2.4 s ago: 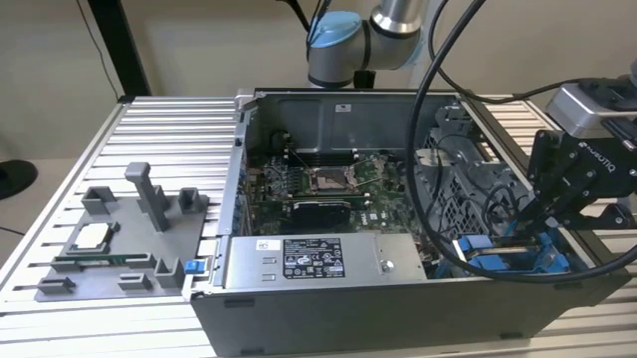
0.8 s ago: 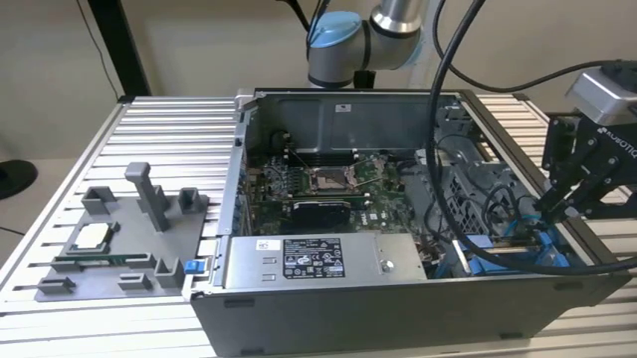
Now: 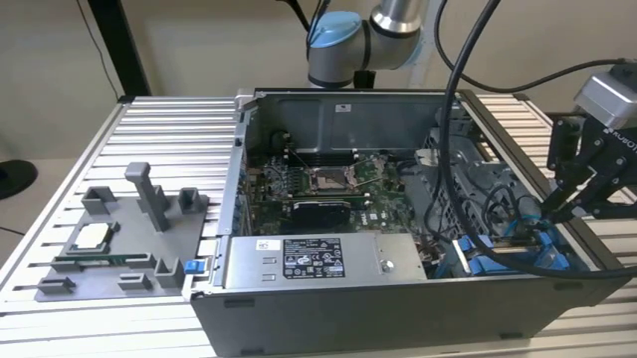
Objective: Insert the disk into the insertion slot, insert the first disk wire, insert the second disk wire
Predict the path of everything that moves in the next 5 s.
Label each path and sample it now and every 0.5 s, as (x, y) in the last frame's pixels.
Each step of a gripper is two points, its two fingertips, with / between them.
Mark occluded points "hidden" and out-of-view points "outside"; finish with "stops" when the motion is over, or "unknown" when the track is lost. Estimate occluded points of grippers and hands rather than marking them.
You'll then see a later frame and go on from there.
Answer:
gripper: (539, 177)/(594, 237) (540, 177)/(594, 236) (537, 175)/(587, 235) (537, 175)/(586, 235) (536, 176)/(584, 236) (551, 211)/(551, 211) (551, 211)/(551, 211) (551, 211)/(551, 211) (554, 205)/(554, 205) (554, 198)/(554, 198) (546, 193)/(546, 193)

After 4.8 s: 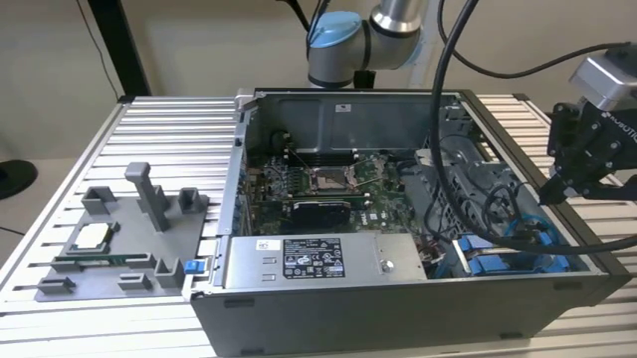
black disk cable: (511, 197) (504, 194) (500, 194) (497, 197) (495, 200) stops
gripper: (550, 195)/(550, 195) (539, 190)/(539, 190) (528, 190)/(528, 190) (514, 190)/(514, 190) (500, 193)/(500, 193) (506, 205)/(506, 205) (510, 215)/(510, 215) (509, 219)/(509, 219) (509, 222)/(509, 222) (512, 224)/(512, 224) (516, 226)/(516, 226)

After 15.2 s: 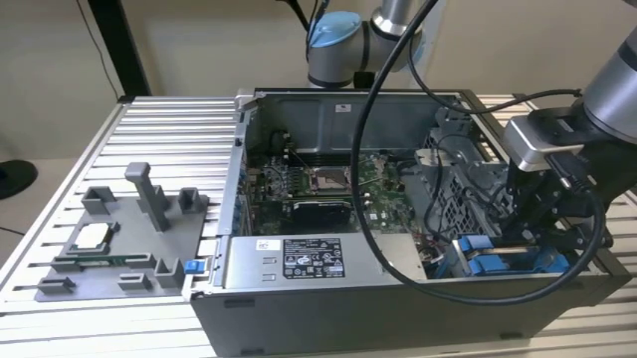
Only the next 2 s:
gripper: (502, 198)/(540, 261) (510, 185)/(552, 249) (519, 171)/(564, 236) (523, 165)/(570, 230) (523, 165)/(570, 229)

